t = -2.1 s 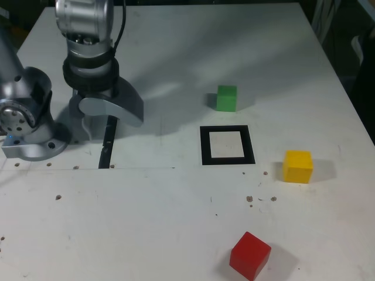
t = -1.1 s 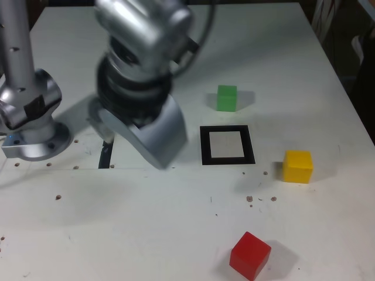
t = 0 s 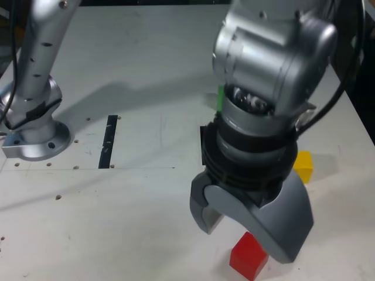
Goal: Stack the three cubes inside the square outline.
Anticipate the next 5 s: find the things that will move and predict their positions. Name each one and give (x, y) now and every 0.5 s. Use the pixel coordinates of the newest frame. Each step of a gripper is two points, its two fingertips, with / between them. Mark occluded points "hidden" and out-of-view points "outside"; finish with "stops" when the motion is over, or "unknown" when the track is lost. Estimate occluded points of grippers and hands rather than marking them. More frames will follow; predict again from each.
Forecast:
red cube: (250, 256) (250, 256) (250, 255) (251, 255) (235, 192) (226, 149) (225, 137) (225, 129) (225, 135) (225, 138) (225, 138)
gripper: (289, 262)/(223, 221) outside/(223, 248) outside/(235, 264) (258, 270)/(238, 256) (242, 231)/(226, 219) (233, 138)/(217, 136) (213, 136)/(199, 137) (227, 140)/(212, 139) (239, 146)/(213, 145) (253, 145)/(209, 142) (277, 137)/(225, 124)

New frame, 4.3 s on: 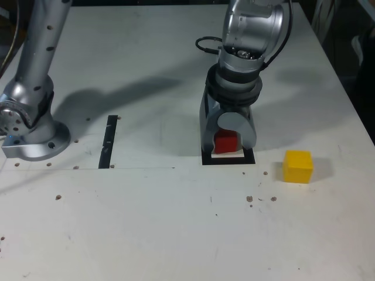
yellow cube: (298, 167) (298, 167) (298, 167) (298, 167) (298, 167) (298, 167) (299, 167) (275, 132) (239, 110) (226, 114) (227, 118)
gripper: (253, 146)/(211, 144) (262, 122)/(213, 117) (330, 147)/(270, 138) (331, 171)/(273, 159) (330, 176)/(280, 166) (305, 175)/(282, 170) (311, 179)/(289, 174) (300, 145)/(285, 142) (240, 118)/(225, 116) (226, 124)/(213, 123) (232, 127)/(217, 126)

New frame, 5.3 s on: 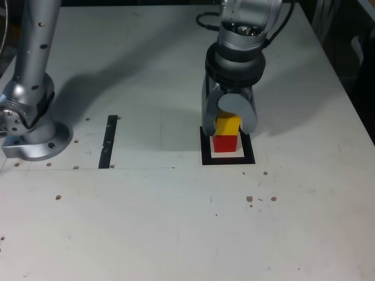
green cube: hidden hidden hidden hidden (227, 98) (227, 98) (227, 98) (227, 98) (225, 84) (224, 82) (225, 89)
gripper: (232, 129)/(217, 128) (234, 131)/(214, 130) (249, 137)/(211, 133) (251, 122)/(200, 118) (238, 78)/(190, 71) (241, 87)/(199, 76) (242, 106)/(209, 97) (231, 107)/(213, 101) (224, 101)/(211, 97) (228, 66)/(212, 63) (234, 92)/(217, 89)

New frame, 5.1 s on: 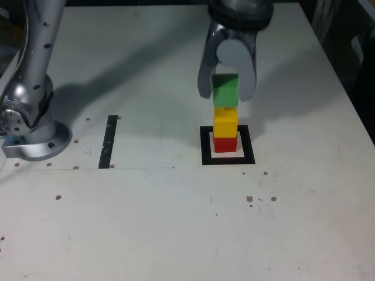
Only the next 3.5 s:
green cube: (226, 90) (221, 101) (223, 102) (226, 103) stops
gripper: (232, 98)/(215, 94) (226, 106)/(210, 102) (227, 110)/(211, 105) (232, 111)/(214, 107) (263, 118)/(212, 105) (259, 103)/(204, 90) (180, 91)/(124, 77) (150, 122)/(97, 115)

